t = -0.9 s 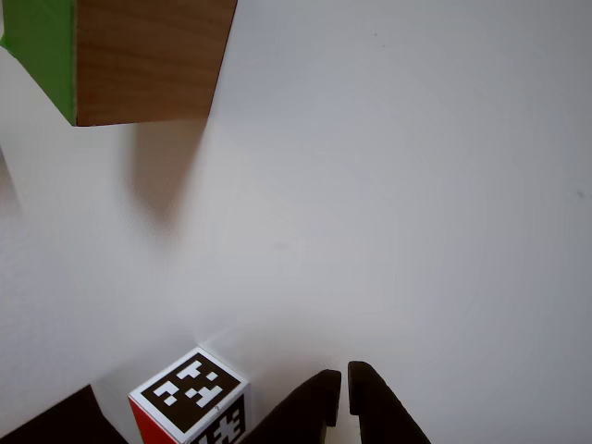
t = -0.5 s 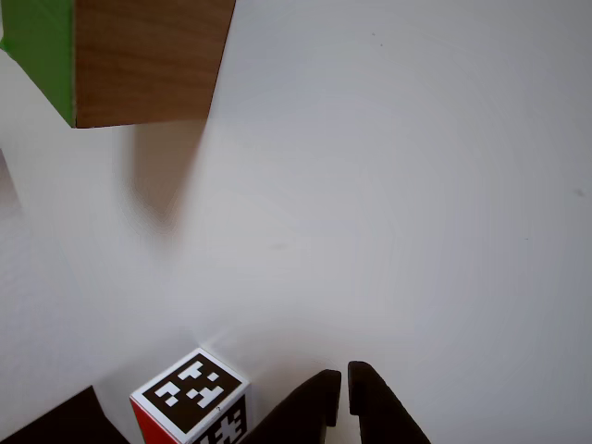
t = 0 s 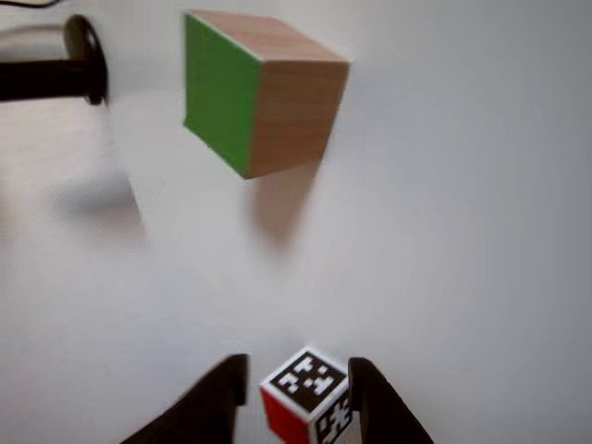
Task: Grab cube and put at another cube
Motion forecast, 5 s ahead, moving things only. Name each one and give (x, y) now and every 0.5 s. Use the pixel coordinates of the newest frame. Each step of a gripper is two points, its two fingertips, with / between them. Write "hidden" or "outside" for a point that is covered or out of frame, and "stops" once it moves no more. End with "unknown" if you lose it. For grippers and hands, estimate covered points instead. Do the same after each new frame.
wooden cube with green top: (265, 94) (255, 175) (245, 255) (236, 334) (236, 392) (246, 387) (246, 387) (246, 387) (246, 387) (246, 387) (243, 383)
black robot gripper: (242, 355)/(355, 359) (187, 361)/(356, 358) (131, 368)/(356, 357) (90, 372)/(356, 356) (111, 369)/(357, 356) (139, 363)/(357, 356) stops

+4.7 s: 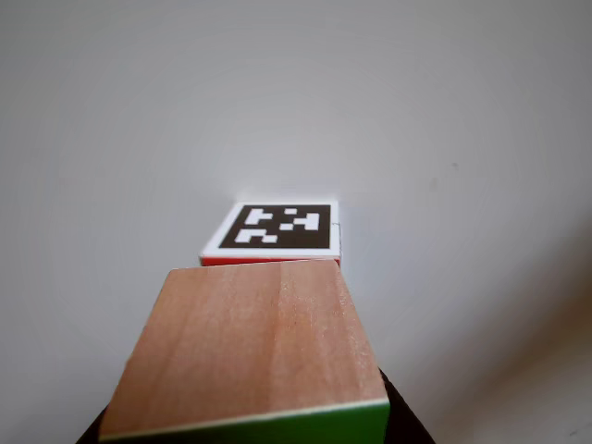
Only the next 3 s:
wooden cube with green top: (246, 387) (241, 380) (237, 374) (260, 275) (275, 271) (199, 442) hidden
black robot gripper: (139, 363)/(357, 356) (132, 364)/(358, 356) (126, 364)/(359, 355) (66, 379)/(356, 358) (158, 374)/(355, 362) (310, 365)/(354, 361) (332, 371)/(354, 362)

